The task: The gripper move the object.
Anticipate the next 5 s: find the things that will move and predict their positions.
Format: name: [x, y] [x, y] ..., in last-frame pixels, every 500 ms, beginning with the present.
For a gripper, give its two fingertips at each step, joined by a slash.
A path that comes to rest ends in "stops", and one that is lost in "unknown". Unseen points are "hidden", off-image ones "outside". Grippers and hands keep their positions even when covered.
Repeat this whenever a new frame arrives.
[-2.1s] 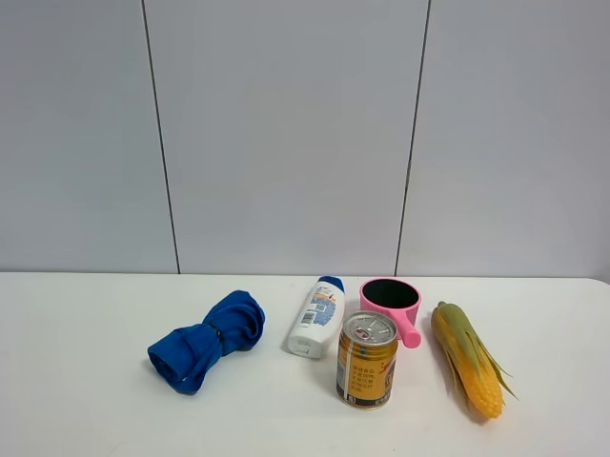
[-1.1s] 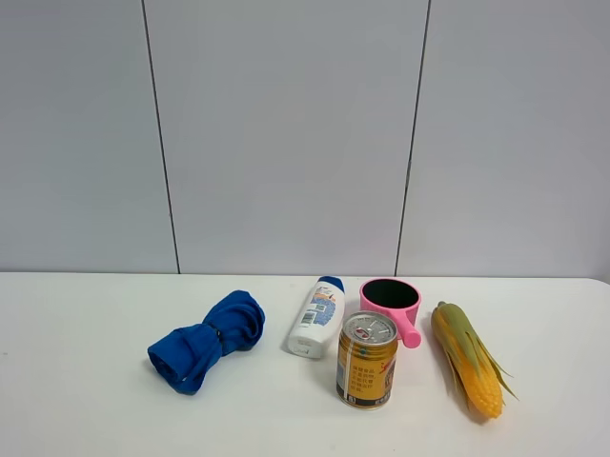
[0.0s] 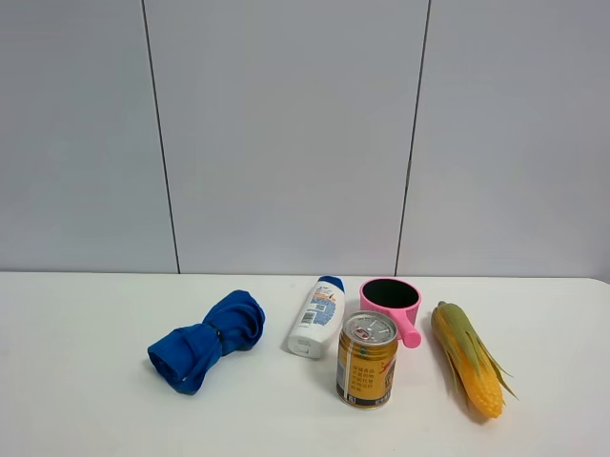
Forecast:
gold drink can: [367, 360] [367, 360] [367, 360] [367, 360] [367, 360] [367, 360] [368, 361] [369, 362] [371, 361] [363, 323] [273, 272]
black robot gripper: outside [88, 162]/[170, 162] [244, 224]/[327, 253] [290, 277]/[368, 317] [320, 306]/[396, 350] [335, 323]/[410, 368] [340, 332]/[408, 374] [346, 337]/[403, 372] [351, 338]/[399, 367] [342, 300]/[391, 327] [252, 250]/[297, 271]

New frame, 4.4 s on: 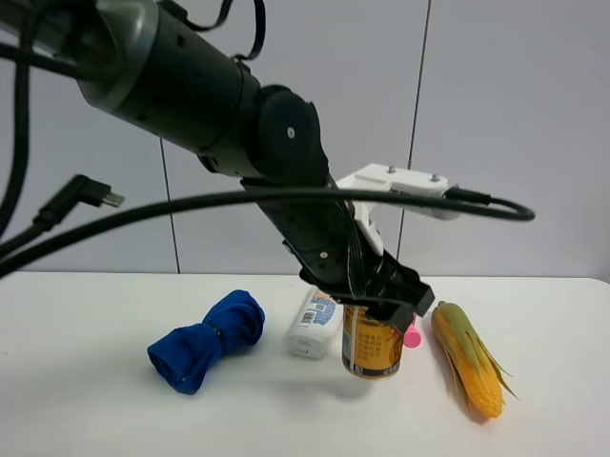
gold drink can: [374, 329] [283, 278] [202, 239] [165, 266] [128, 292] [126, 301] [128, 314] [132, 308] stops
black robot gripper: [353, 306]/[402, 333] [263, 256]/[308, 278] [181, 219]/[224, 235] [143, 247]/[187, 259] [106, 275]/[150, 283] [104, 284]/[149, 292] [106, 297]/[150, 305] [93, 272]/[164, 277] [64, 225]/[140, 228] [0, 170]/[79, 170] outside

